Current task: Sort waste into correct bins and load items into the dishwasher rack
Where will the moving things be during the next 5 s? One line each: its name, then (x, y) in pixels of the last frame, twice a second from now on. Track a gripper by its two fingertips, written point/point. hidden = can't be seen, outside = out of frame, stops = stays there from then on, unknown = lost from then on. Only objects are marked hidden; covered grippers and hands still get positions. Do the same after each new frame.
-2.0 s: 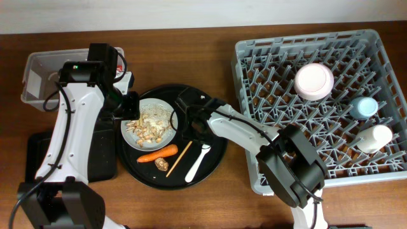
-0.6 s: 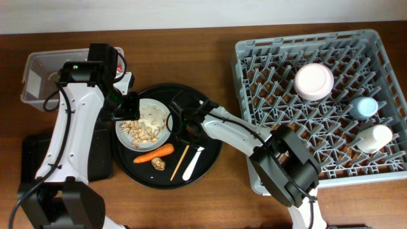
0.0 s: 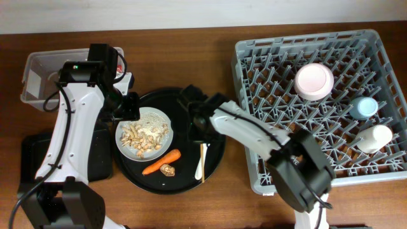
wooden chopstick: (202, 153) (236, 138) (261, 130) hidden hidden hidden hidden hidden hidden hidden hidden
white plastic fork: (203, 156) (203, 156) (203, 156) (203, 156) (203, 156) (203, 154) (205, 153) (209, 153) (227, 142) (265, 131) (265, 135)
robot's right gripper: (202, 139)/(203, 139) (250, 124)/(250, 124) (255, 123)/(267, 120) (232, 125)/(243, 121) (203, 145)/(217, 143) (198, 144)/(210, 145) (203, 142)/(209, 143) (208, 142)/(213, 142) (224, 130)/(230, 131) (266, 116)/(272, 115) (262, 118)/(270, 117)

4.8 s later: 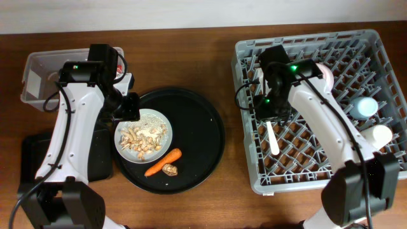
white plastic fork: (270, 129) (258, 144) (259, 147) stops
small grey plate: (143, 135) (143, 135) (143, 135) (143, 135) (143, 135) (143, 136) (140, 140) (137, 139) (130, 133) (104, 138) (83, 144)
rice and peanut shell scraps: (143, 137) (143, 137) (143, 137) (143, 137) (143, 137) (143, 138) (139, 142) (137, 141) (131, 137) (105, 142) (83, 151)
robot's left gripper: (122, 120)/(139, 119) (122, 120)/(139, 119) (126, 118)/(143, 117) (164, 117)/(179, 119) (168, 133)/(181, 133) (166, 144)/(176, 144) (168, 142)/(168, 142) (164, 141)/(164, 141) (160, 133)/(160, 133) (126, 130)/(126, 130) (108, 130)/(108, 130)
robot's right gripper: (264, 117)/(270, 116) (260, 119)/(270, 117) (276, 117)/(297, 117) (303, 120)/(325, 124) stops

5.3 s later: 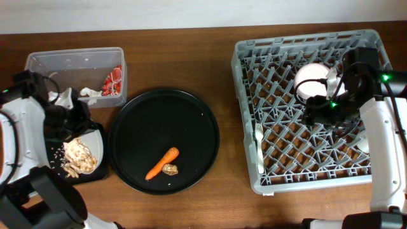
small grey plate: (78, 145) (75, 137) (70, 130) (66, 127) (91, 121) (147, 111) (180, 117) (193, 125) (193, 125) (193, 125) (199, 116)
robot's left gripper: (99, 128)/(99, 128) (81, 122)/(81, 122) (69, 119)/(69, 119) (64, 117)/(64, 117) (74, 115)/(74, 115) (162, 107)/(162, 107) (211, 134)/(211, 134) (168, 116)/(182, 117) (93, 120)/(112, 112) stops
robot's right gripper: (302, 121)/(325, 125) (302, 121)/(325, 125) (302, 121)/(325, 125) (302, 122)/(325, 126) (302, 122)/(325, 126) (302, 122)/(325, 126) (302, 122)/(325, 126) (293, 122)/(325, 127) (228, 117)/(254, 106) (209, 121)/(229, 116) (219, 124)/(219, 124)

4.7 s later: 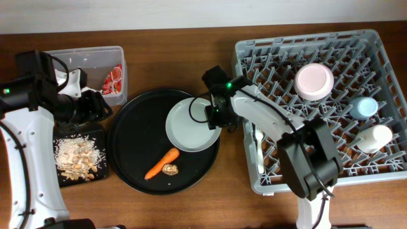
small grey plate: (193, 125) (204, 108) (220, 96) (240, 85) (256, 76) hidden hidden (254, 81) stops
orange carrot: (162, 163) (162, 165) (162, 166) (162, 166) (162, 166) (162, 166) (162, 166) (162, 166) (162, 166) (162, 166) (163, 151)
robot's left gripper: (93, 120)/(112, 113) (93, 121)/(112, 113) (93, 122)/(112, 114) (94, 122)/(113, 114) (94, 122)/(113, 114) (94, 122)/(113, 114) (94, 122)/(113, 114) (93, 123)/(113, 114) (137, 149)/(159, 136) (156, 177)/(173, 153) (160, 154)/(165, 146)
robot's right gripper: (212, 125)/(226, 122) (224, 118)/(224, 118) (308, 72)/(308, 72) (303, 70)/(303, 70) (303, 72)/(303, 72) (288, 80)/(289, 80) (255, 90)/(281, 87) (295, 86)/(334, 91) (313, 104)/(350, 114) stops

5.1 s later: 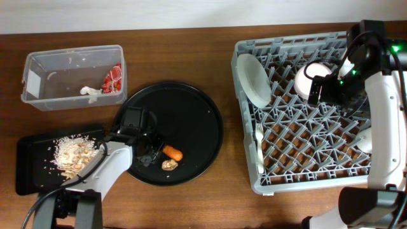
orange carrot: (163, 148) (163, 146) (163, 146) (164, 145) (165, 146) (148, 150) (107, 153) (67, 155) (64, 161) (61, 167) (58, 171)
brown walnut-like food lump: (169, 165) (167, 165) (167, 165) (165, 165) (165, 167) (164, 171) stops
robot's left gripper: (161, 151)/(164, 146) (160, 148)/(163, 145) (157, 150)/(166, 141) (159, 145)/(165, 139) (163, 145)/(167, 142) (160, 152)/(164, 148) (146, 142)/(150, 138) (64, 156)/(66, 151) (50, 172)/(52, 166) (53, 177)/(56, 165) (53, 173)/(59, 156)

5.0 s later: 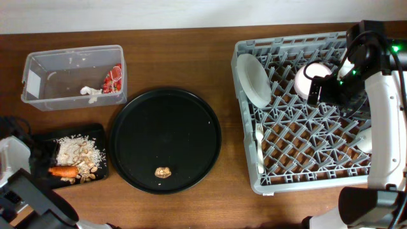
robot's left gripper: (53, 173)/(59, 156) (130, 152)/(146, 140) (158, 172)/(176, 163) (156, 179)/(173, 170) (163, 180)/(176, 174) (150, 166)/(158, 163) (82, 160)/(88, 152) (53, 174)/(58, 164) (55, 182)/(63, 164) (89, 135)/(108, 121) (116, 139)/(146, 137)
robot's right gripper: (310, 104)/(347, 114) (310, 104)/(347, 114) (310, 104)/(347, 114) (310, 104)/(347, 114) (310, 104)/(347, 114) (310, 105)/(347, 114) (310, 105)/(347, 114) (310, 105)/(347, 114) (310, 105)/(347, 114) (309, 102)/(345, 111) (296, 105)/(330, 112)

